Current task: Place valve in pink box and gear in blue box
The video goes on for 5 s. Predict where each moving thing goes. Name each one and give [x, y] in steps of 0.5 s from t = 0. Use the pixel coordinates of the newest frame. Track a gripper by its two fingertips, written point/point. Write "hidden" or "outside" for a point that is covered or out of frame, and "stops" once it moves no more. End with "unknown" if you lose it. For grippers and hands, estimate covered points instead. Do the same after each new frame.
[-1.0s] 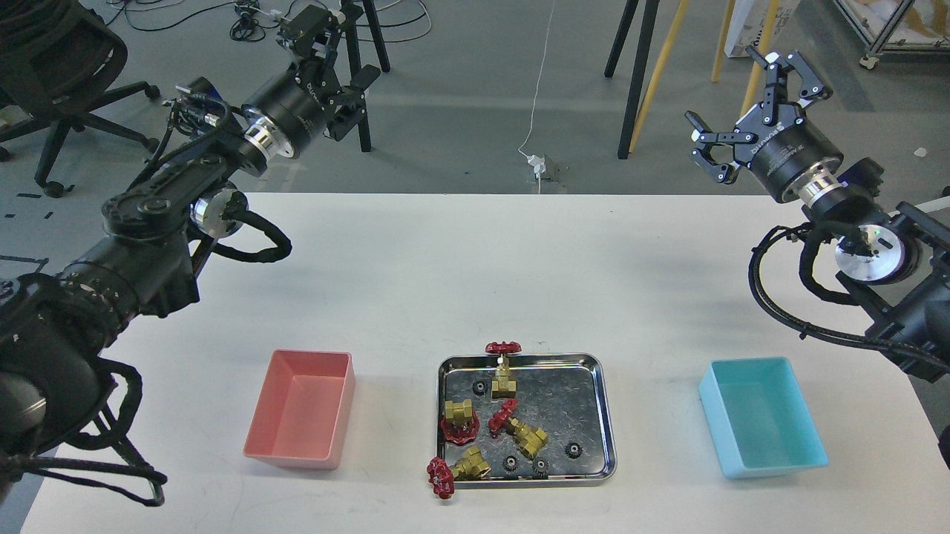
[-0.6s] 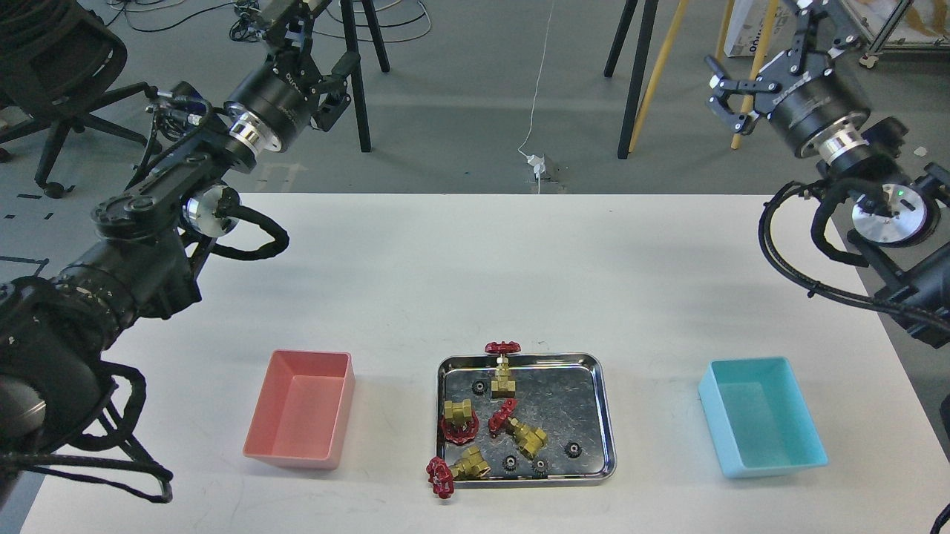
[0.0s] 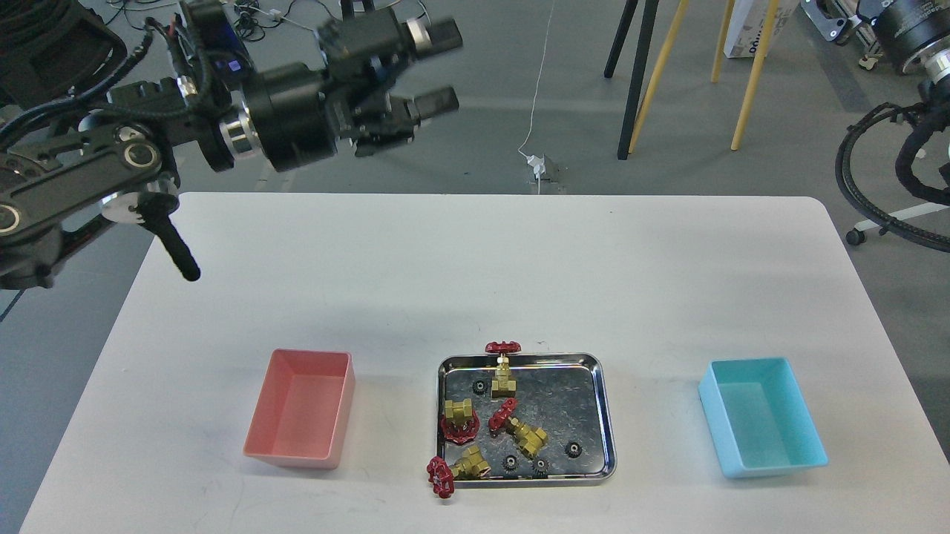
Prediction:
brass valve with red handwheel: [459, 421] [459, 421] [459, 421] [459, 421] [459, 421] [472, 407] [387, 396] [300, 386] [283, 393] [302, 400] [286, 432]
robot's left gripper: [463, 100]/[451, 144] [419, 408]/[399, 365] [438, 429]/[419, 386] [456, 436]/[437, 395] [456, 430]/[444, 406] [463, 406]/[460, 401] [406, 325]/[403, 321] [273, 362]/[270, 358] [271, 398]/[267, 394] [294, 409]/[283, 396] [296, 387]/[273, 363]
robot's right gripper: outside outside outside outside/[804, 5] outside/[803, 11] outside/[803, 14] outside outside outside outside outside

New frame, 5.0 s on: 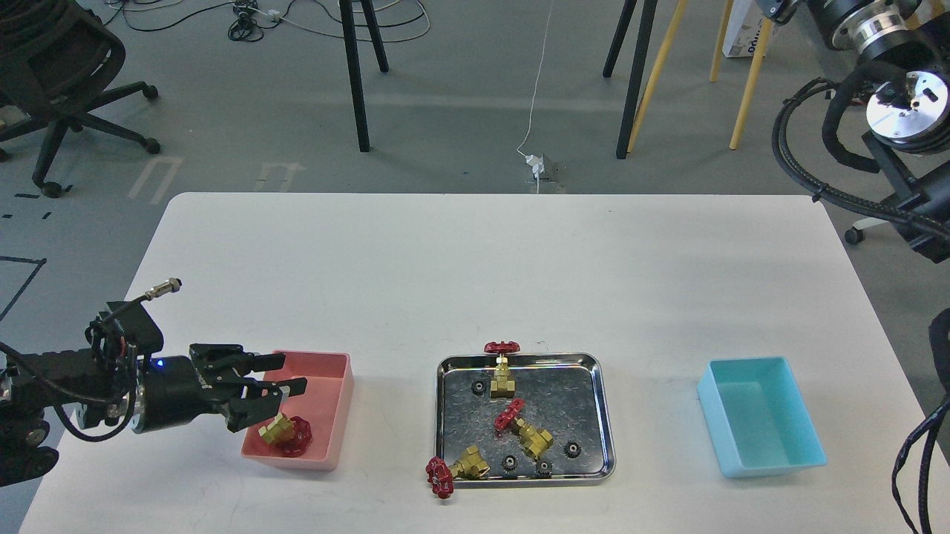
robot's left gripper: [294, 382]/[271, 359] [320, 129]/[308, 155] outside/[431, 49] [392, 28]/[424, 90] [392, 37]/[425, 98] [392, 45]/[424, 106] [391, 47]/[423, 107] [390, 51]/[422, 111] [398, 53]/[431, 113] [408, 56]/[441, 116] [417, 65]/[449, 124]
robot's right gripper: outside [517, 197]/[556, 216] [534, 394]/[558, 341] [597, 459]/[598, 416] [583, 464]/[584, 426] [573, 462]/[574, 428] [571, 464]/[572, 441] [572, 450]/[572, 448] [635, 342]/[635, 341] [730, 376]/[732, 373] [737, 386]/[773, 338]

